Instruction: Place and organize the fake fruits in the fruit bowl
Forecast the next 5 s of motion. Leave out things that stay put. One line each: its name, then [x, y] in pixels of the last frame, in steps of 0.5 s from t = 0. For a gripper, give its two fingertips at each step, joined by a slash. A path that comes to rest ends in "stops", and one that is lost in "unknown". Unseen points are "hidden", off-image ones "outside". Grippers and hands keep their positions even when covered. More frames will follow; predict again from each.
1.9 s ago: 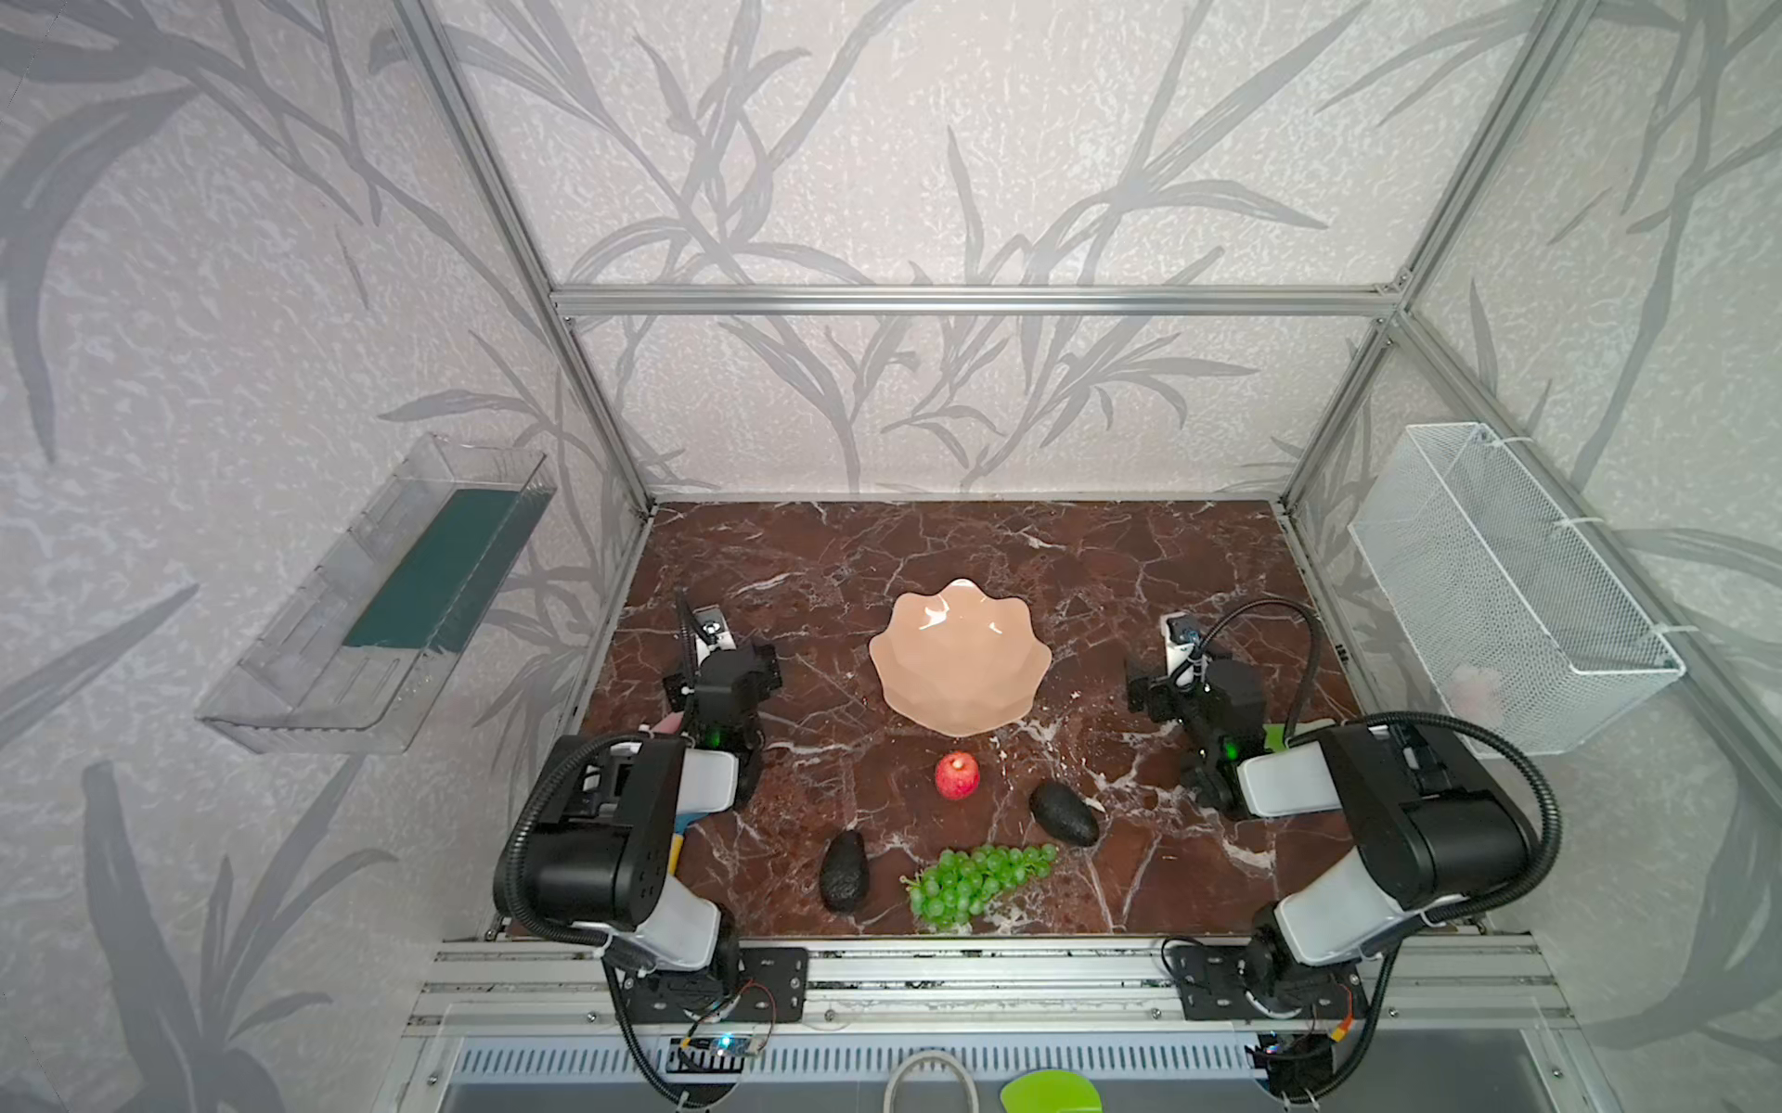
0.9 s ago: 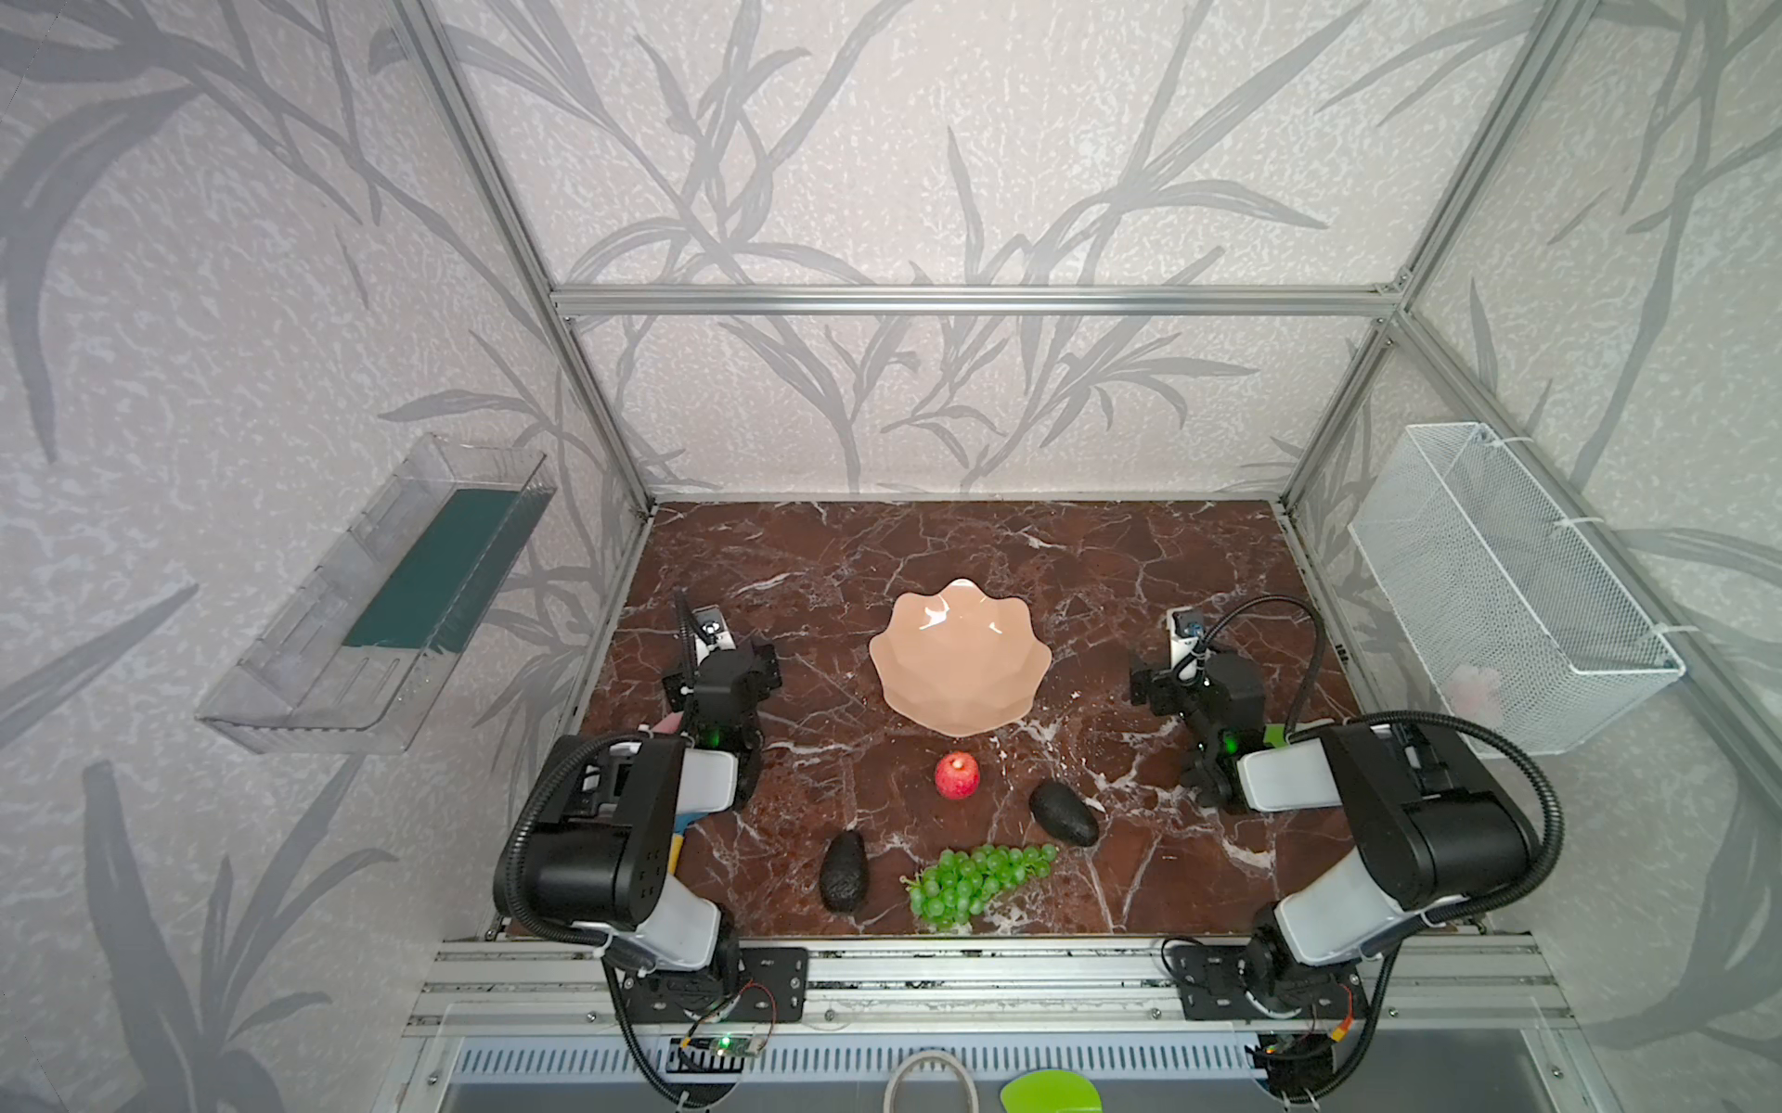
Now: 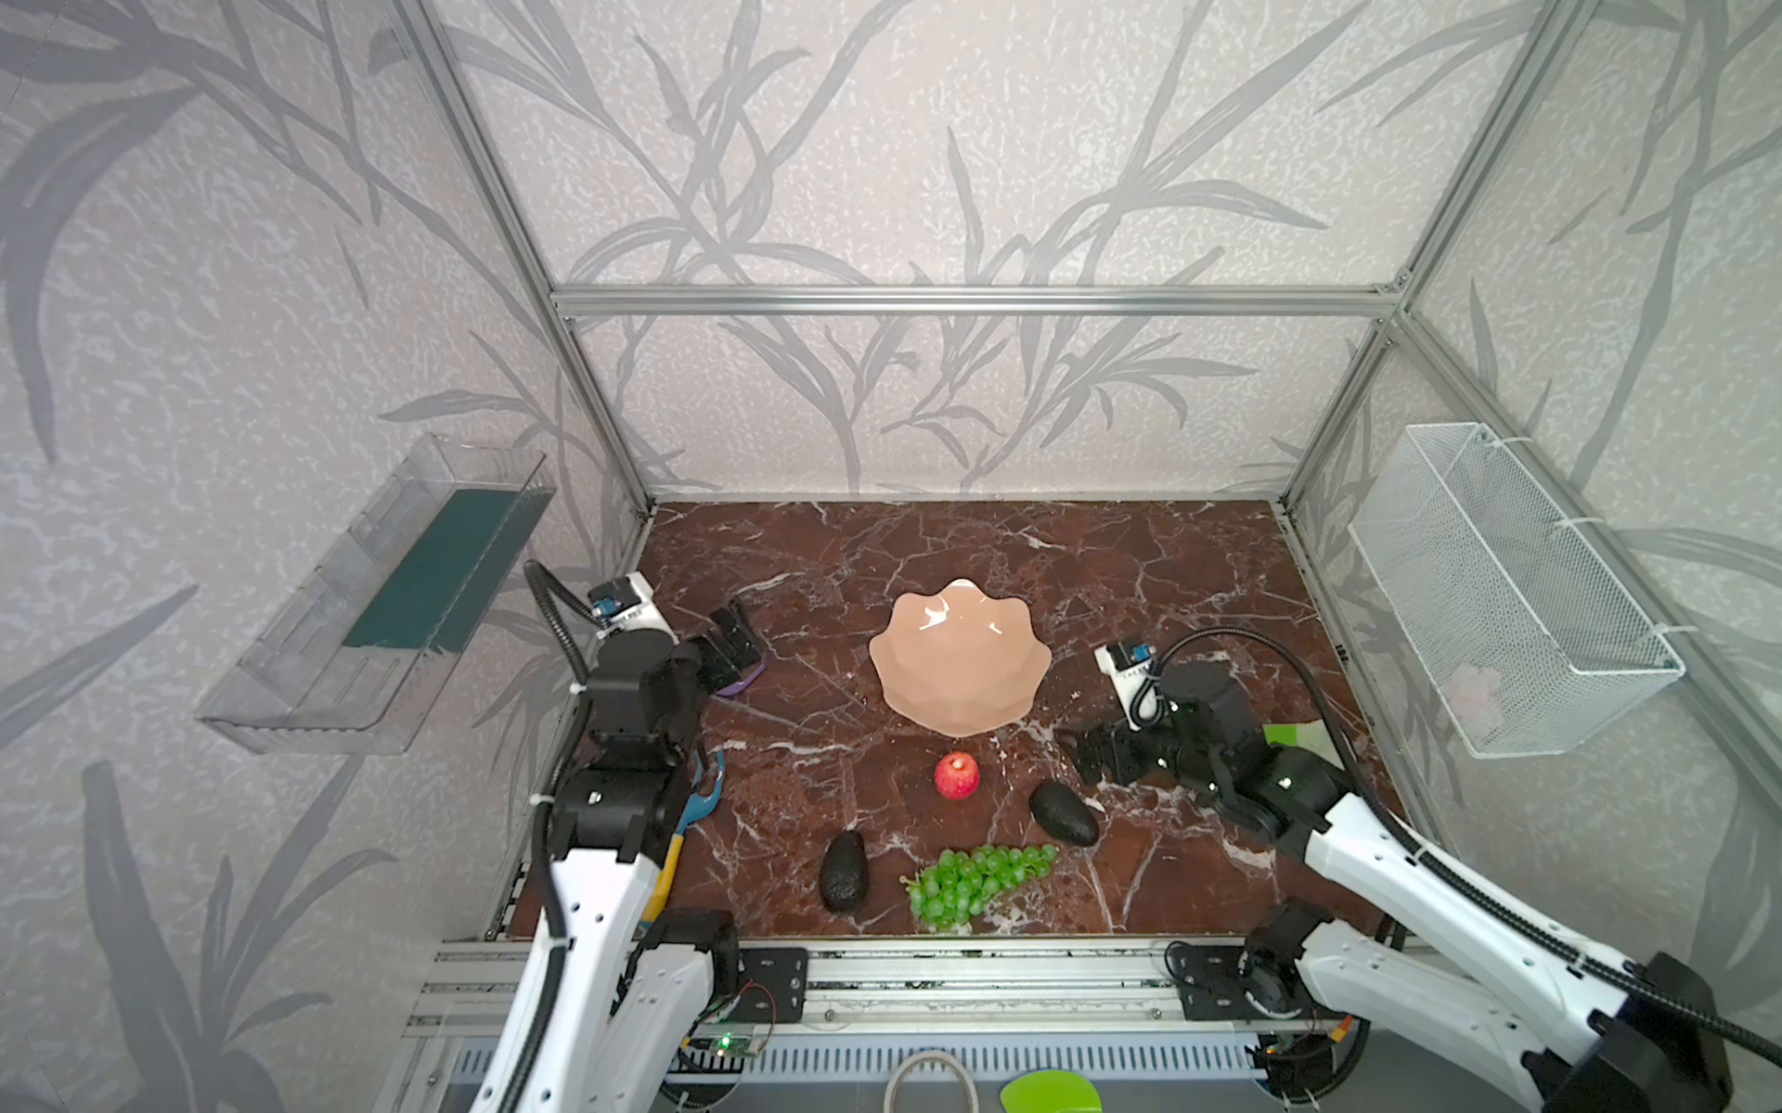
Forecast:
dark avocado: [1064, 812] [1064, 812] [1068, 812] [1050, 753] [973, 667] [958, 665] stops
robot's left gripper: [665, 636]/[737, 600] [661, 649]/[738, 618] [664, 654]/[741, 624] [660, 658]/[737, 626] [652, 667]/[729, 633] [651, 671]/[728, 636] [652, 674]/[729, 638] [715, 711]/[770, 682] [790, 786]/[849, 768] [818, 850]/[882, 843] [826, 873]/[875, 868]
robot's right gripper: [1056, 732]/[1113, 704] [1042, 822]/[1095, 787] [1046, 814]/[1083, 796] [1055, 762]/[1089, 747] [954, 663]/[985, 644] [940, 664]/[969, 648] [933, 666]/[968, 647] [937, 634]/[994, 609] [987, 650]/[1049, 631] [1002, 649]/[1064, 632] [1007, 651]/[1070, 636]

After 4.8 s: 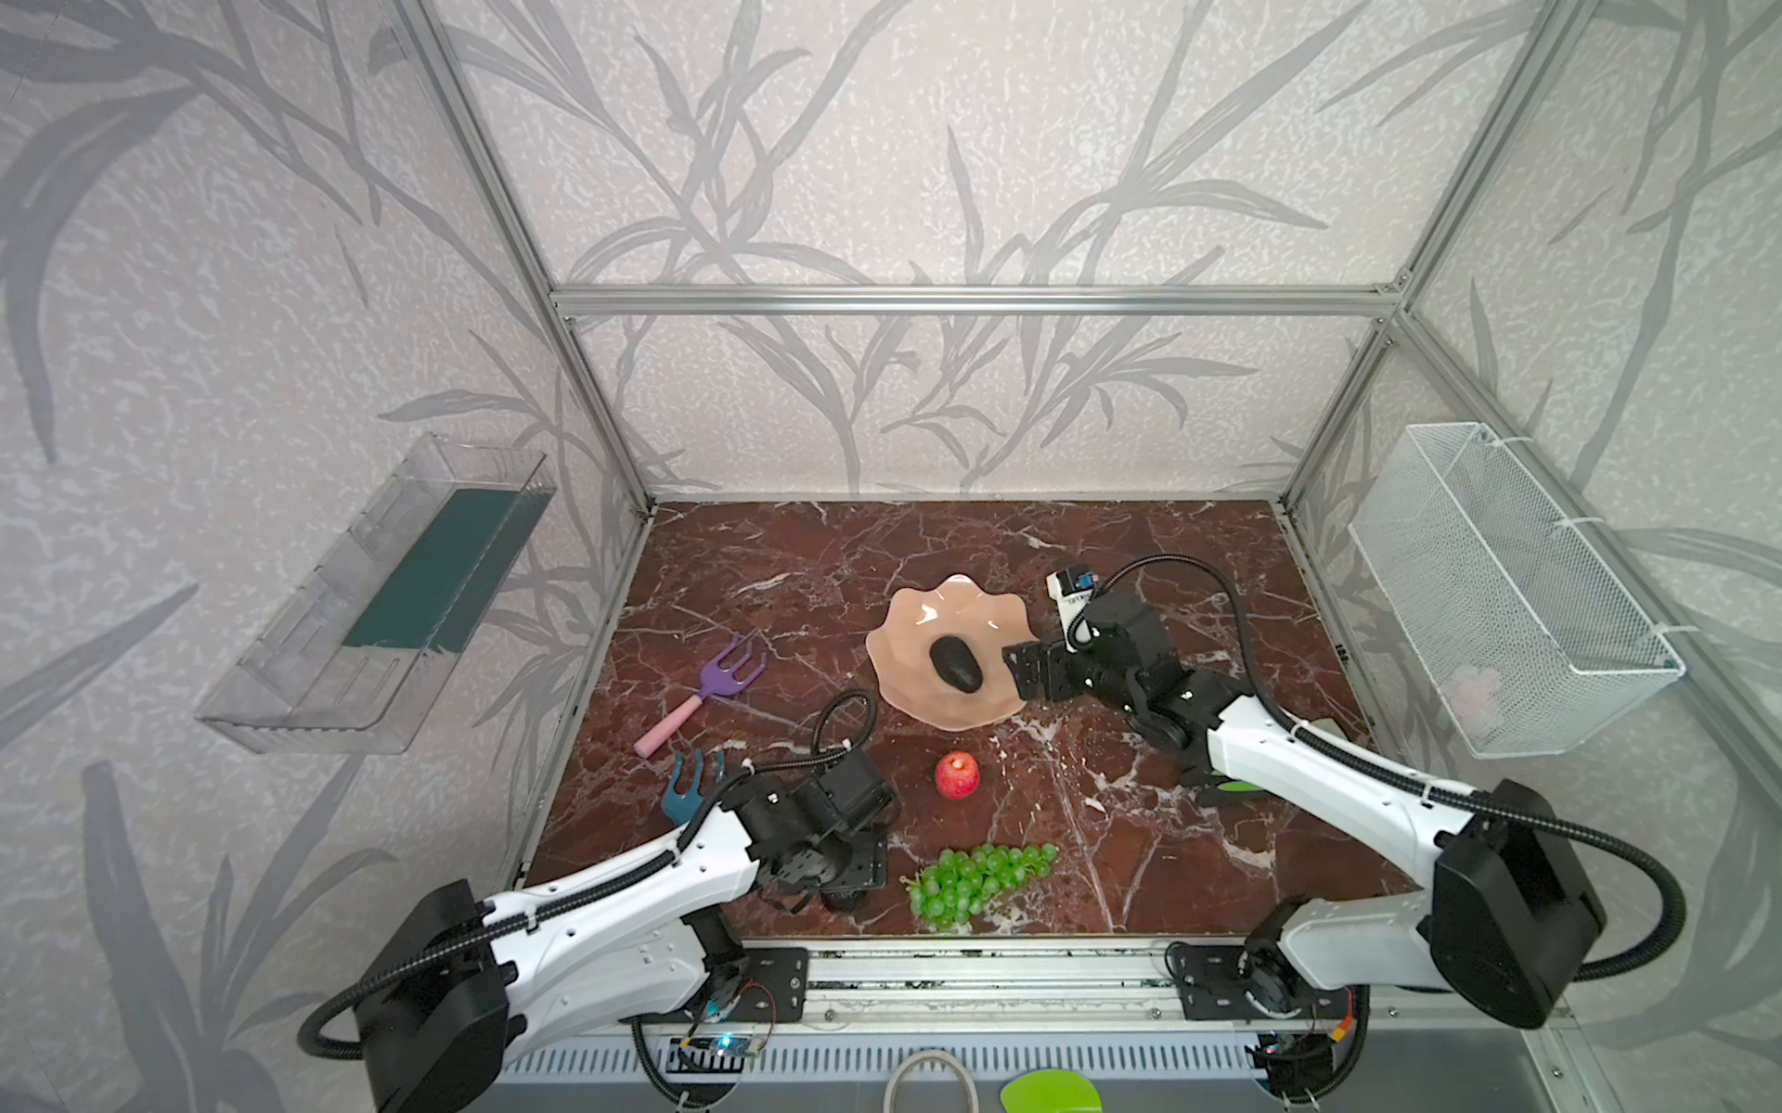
dark avocado: [844, 871] [852, 838] [877, 761] [916, 667] [929, 671] stops
red apple: [958, 776] [958, 776] [958, 776] [958, 776] [958, 776] [958, 776] [958, 776] [958, 776] hidden hidden [988, 690]
robot's left gripper: [820, 871]/[880, 866] [827, 870]/[870, 866] [853, 734]/[895, 730] [903, 658]/[940, 656] [912, 668]/[948, 664] [911, 669]/[956, 663] [878, 630]/[931, 622] [724, 665]/[803, 642] [699, 681]/[780, 657] stops
robot's right gripper: [1006, 650]/[1067, 634] [1010, 653]/[1071, 640] [1022, 651]/[1084, 639] [1048, 663]/[1112, 651] [1054, 667]/[1118, 656] [1058, 665]/[1122, 655] [1032, 700]/[1092, 682] [967, 758]/[1022, 733] [928, 768]/[980, 750] [925, 786]/[963, 770] [951, 741]/[987, 722]

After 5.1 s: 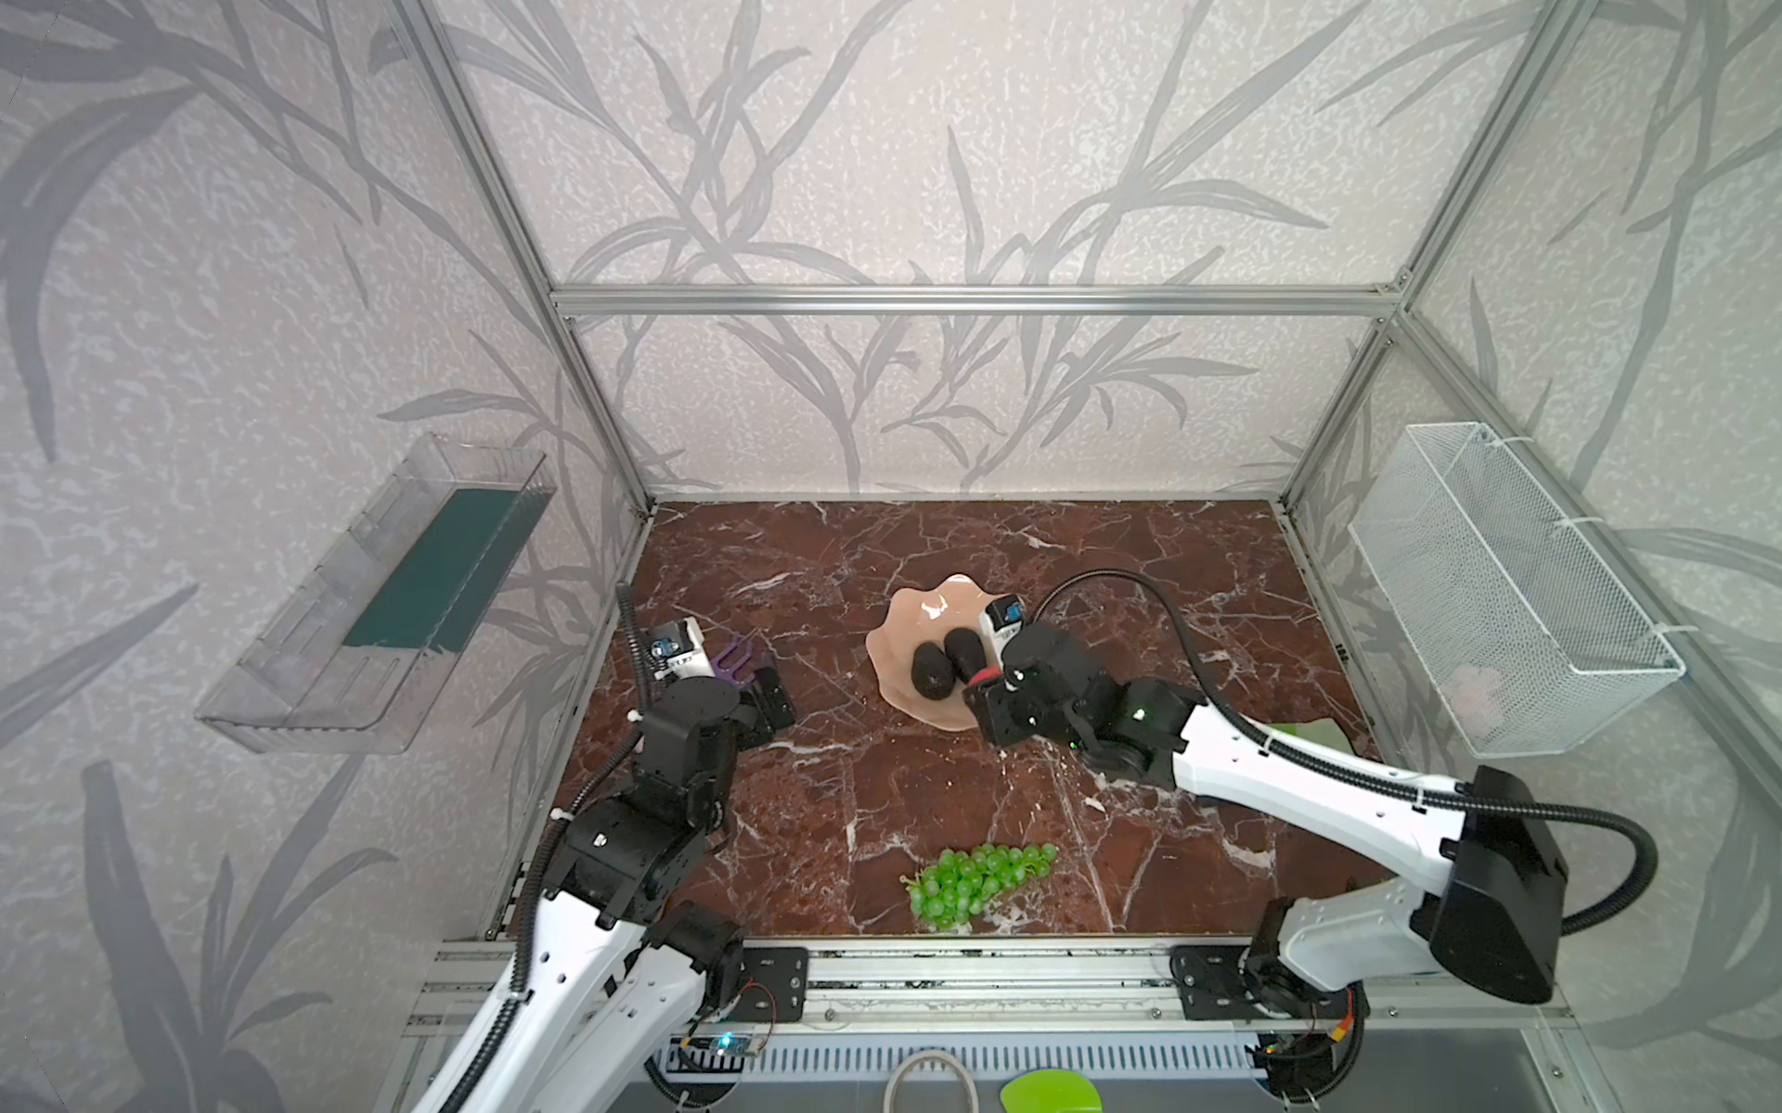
green grape bunch: [975, 882] [975, 882] [975, 882] [975, 882] [975, 882] [973, 885] [967, 888] [962, 879] [956, 840] [954, 739] [957, 654]
robot's right gripper: [965, 695]/[1002, 680] [950, 684]/[983, 670] [944, 693]/[985, 676] [966, 696]/[1018, 668] [970, 878]/[988, 801] [962, 929]/[968, 844] [951, 929]/[956, 850] [937, 906]/[943, 859] [931, 876]/[940, 844] [920, 761]/[938, 733] [939, 643]/[961, 626]

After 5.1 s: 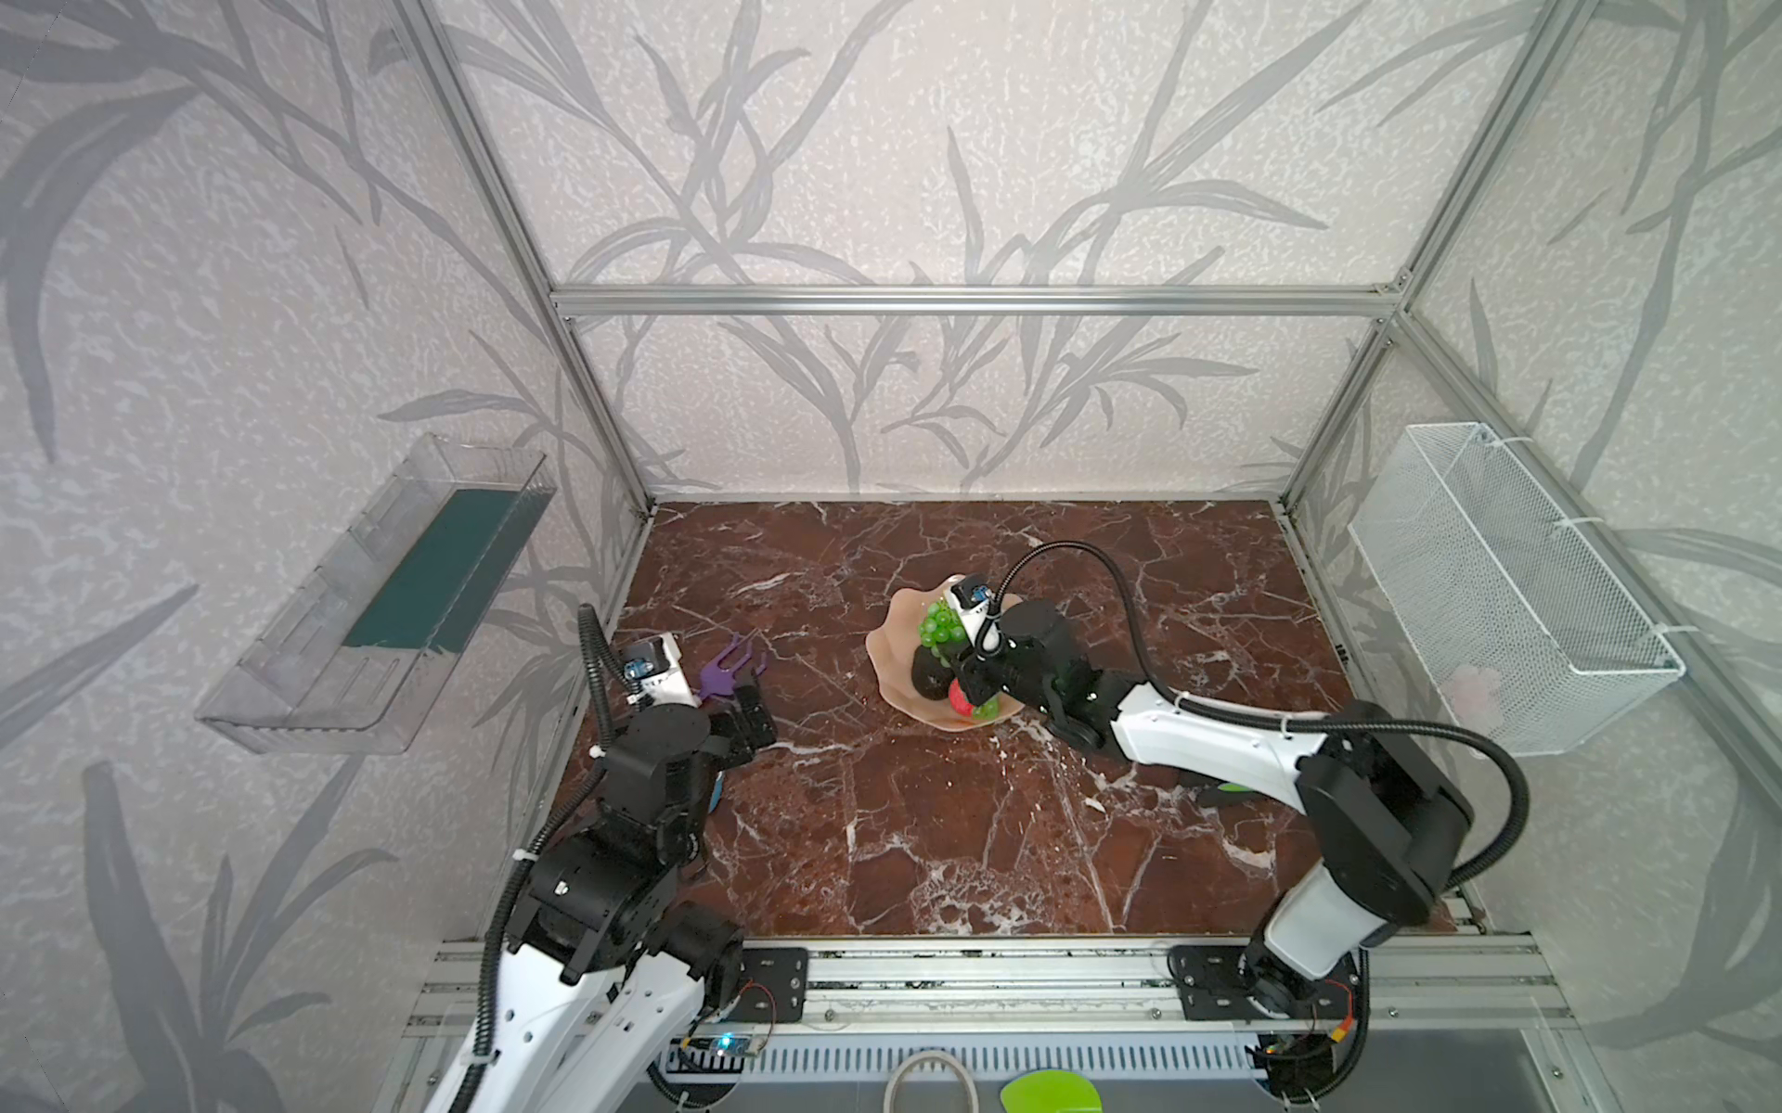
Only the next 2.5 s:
robot's left gripper: [667, 695]/[754, 671] [667, 695]/[754, 671] [664, 691]/[751, 665] [685, 667]/[765, 648] [674, 690]/[746, 669] [682, 656]/[753, 639]
robot's right gripper: [939, 643]/[961, 627] [924, 643]/[956, 622] [925, 634]/[977, 601] [1096, 651]/[1168, 632] [1163, 680]/[1239, 677] [1144, 666]/[1215, 659]

